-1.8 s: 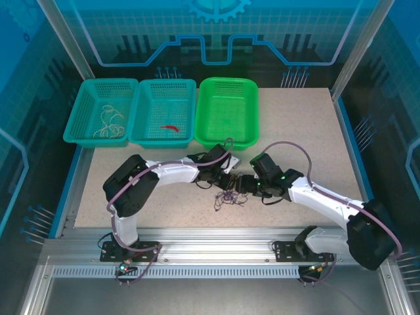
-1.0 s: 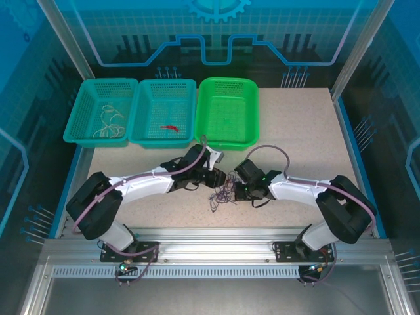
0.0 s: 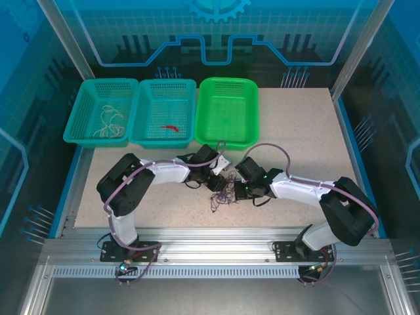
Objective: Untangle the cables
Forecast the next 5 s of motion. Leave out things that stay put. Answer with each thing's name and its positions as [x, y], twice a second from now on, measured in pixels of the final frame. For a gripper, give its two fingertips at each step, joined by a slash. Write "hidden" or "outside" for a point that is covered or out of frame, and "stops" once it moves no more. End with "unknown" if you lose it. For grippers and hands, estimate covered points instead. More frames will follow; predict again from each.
red cable: [224, 191] [230, 186] [232, 179] [224, 169] [217, 171] [222, 178] [226, 180] [226, 180] [220, 177] [210, 172] [206, 176]
black cable: [223, 192] [228, 191] [236, 184] [250, 181] [264, 178] [265, 167] [260, 164] [259, 165] [263, 164] [274, 167] [286, 182]
black cable: [222, 194] [228, 193] [236, 185] [249, 181] [264, 178] [265, 167] [260, 163] [259, 164] [274, 168] [300, 174] [307, 178]
black cable: [223, 195] [228, 194] [236, 188] [250, 183] [265, 181] [266, 170] [261, 167] [260, 168] [274, 172] [298, 178] [305, 181]
robot's left gripper: [222, 184]/[224, 186] [227, 182]/[227, 182] [226, 175]/[226, 175] [197, 157]/[197, 157] [152, 131]/[152, 131] [177, 168]/[183, 170] [236, 165]/[241, 171] [251, 172]/[254, 173] [247, 166]/[247, 166] [218, 156]/[218, 156] [203, 160]/[203, 160]
robot's right gripper: [238, 193]/[239, 193] [226, 190]/[235, 189] [231, 187]/[232, 187] [256, 186]/[257, 186] [271, 180]/[271, 180] [263, 170]/[263, 170] [260, 170]/[261, 170] [259, 171]/[259, 171] [266, 171]/[267, 171] [296, 180]/[297, 180] [302, 184]/[303, 184]

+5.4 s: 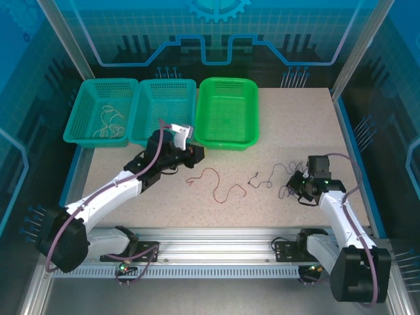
red cable: [216, 186] [216, 186] [218, 185] [220, 184] [192, 96] [169, 102] [171, 110] [173, 116] stops
black cable: [273, 177] [272, 176] [270, 176] [268, 177] [268, 176] [268, 176] [262, 171] [256, 167] [248, 165] [240, 163] [234, 163]
black cable: [292, 178] [290, 178] [287, 178] [283, 177] [282, 177] [283, 176] [273, 168] [264, 163] [257, 165] [249, 166] [255, 169]
black cable: [290, 182] [288, 182] [285, 181] [282, 181] [281, 181] [282, 180] [272, 173] [264, 168] [258, 170] [251, 171] [258, 175]
robot's left gripper: [204, 149]/[206, 150] [206, 181]/[219, 185] [210, 190]/[217, 193] [212, 171]/[212, 171] [169, 82]/[169, 82] [155, 92]/[160, 91] [169, 98]/[178, 97] [223, 166]/[228, 183] [238, 162]/[239, 165] [228, 159]/[230, 163] [232, 153]/[236, 162]
robot's right gripper: [291, 184]/[292, 184] [289, 183]/[290, 184] [289, 184]/[290, 184] [282, 182]/[283, 183] [281, 182]/[282, 182] [282, 181]/[283, 182] [276, 179]/[277, 179] [257, 169]/[257, 169] [245, 174]/[246, 174] [250, 170]/[250, 170] [247, 171]/[248, 171]

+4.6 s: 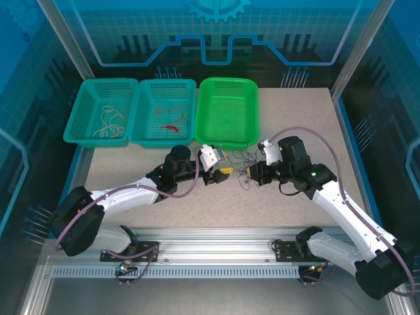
black cable: [239, 162] [233, 163] [226, 163] [210, 156] [204, 153] [199, 142] [177, 116] [136, 126] [183, 111] [206, 106] [220, 116]
black cable: [248, 166] [256, 170] [264, 175] [219, 177] [202, 178] [205, 177] [232, 166] [269, 167] [269, 164] [271, 164] [266, 166]
black cable: [249, 171] [260, 176] [270, 180] [218, 182] [198, 183] [202, 183] [234, 174] [268, 175] stops
robot's left gripper: [226, 155]/[232, 169] [234, 156]/[235, 156] [217, 147]/[217, 147] [209, 118]/[209, 118] [209, 126]/[209, 126] [196, 113]/[196, 113] [136, 76]/[137, 76] [110, 61]/[110, 61] [152, 51]/[152, 51] [197, 49]/[197, 49] [211, 76]/[218, 77]
robot's right gripper: [249, 171]/[249, 170] [250, 169]/[251, 169] [289, 189]/[290, 190] [267, 180]/[275, 183] [211, 187]/[224, 182] [203, 172]/[208, 172] [236, 173]/[237, 174] [271, 178]/[272, 178] [271, 167]/[271, 168] [274, 173]/[275, 173] [273, 175]/[274, 175]

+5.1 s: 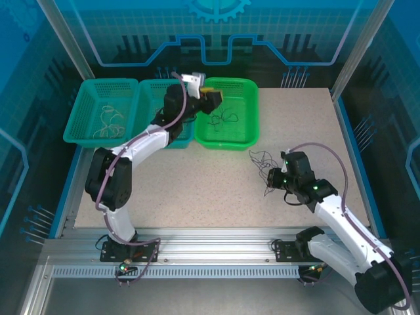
black cable: [264, 166] [250, 162] [244, 161] [239, 160] [239, 161] [244, 163] [248, 165] [265, 161] [249, 156] [236, 168] [233, 166]
black cable: [268, 173] [255, 169] [248, 168] [242, 168] [249, 169] [267, 171] [284, 173] [270, 168] [261, 159] [258, 162] [294, 163]
robot's left gripper: [212, 89]/[221, 91] [220, 125]/[228, 138] [209, 155]/[219, 152] [216, 156]/[225, 148] [223, 146]/[223, 146] [210, 143]/[210, 143] [201, 145]/[201, 145] [208, 164]/[217, 167] [232, 164]/[241, 179] [247, 152]/[247, 152] [227, 163]/[228, 163]
robot's right gripper: [270, 174]/[271, 174] [256, 166]/[257, 166] [248, 163]/[249, 163] [243, 161]/[244, 162] [240, 163]/[240, 163] [259, 170]/[260, 170] [296, 183]/[297, 184] [271, 163]/[272, 163] [260, 156]/[261, 156] [257, 158]/[257, 158] [292, 169]/[292, 169]

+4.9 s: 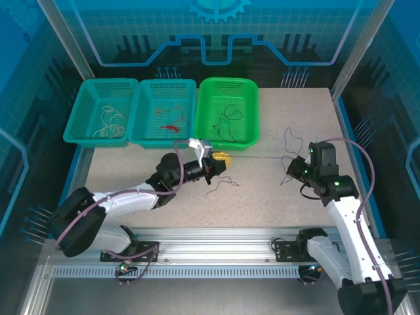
black cable: [240, 167] [202, 160] [205, 138] [247, 106] [235, 113] [228, 116] [222, 118] [218, 120] stops
black cable: [291, 156] [305, 188] [298, 186] [292, 186] [288, 186] [278, 181] [269, 177] [248, 172] [234, 169] [239, 160] [240, 146]
robot's left gripper: [229, 156]/[229, 156] [207, 145]/[207, 145] [213, 114]/[213, 115] [227, 95]/[228, 95] [213, 104]/[213, 104] [206, 98]/[207, 98] [204, 101]/[216, 103] [216, 136]/[224, 149] [226, 159]/[229, 166] [215, 154]/[215, 154] [218, 112]/[218, 112]
robot's right gripper: [294, 165]/[295, 166] [306, 184]/[308, 186] [302, 182]/[302, 183] [297, 181]/[298, 182] [295, 183]/[296, 183] [295, 184]/[295, 184] [290, 179]/[290, 179] [251, 168]/[252, 168] [231, 169]/[231, 169] [252, 161]/[253, 161] [270, 168]/[274, 169]

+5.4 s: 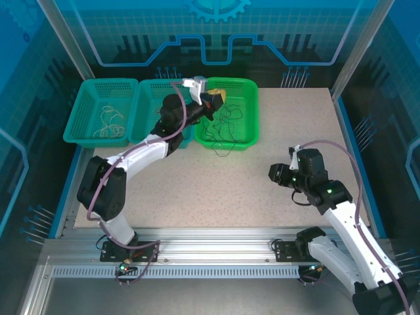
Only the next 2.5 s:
black cable: [222, 130] [224, 105] [223, 117] [232, 116] stops
robot's left gripper: [223, 92]/[224, 92] [217, 63]/[217, 63] [218, 90]/[224, 92] [202, 98]/[217, 104] [141, 158]/[166, 157] [127, 158]/[151, 155]
robot's right gripper: [271, 170]/[279, 172] [272, 172]/[283, 175] [271, 172]/[287, 177] [285, 159]/[304, 165] [280, 151]/[300, 152] [272, 150]/[294, 148]

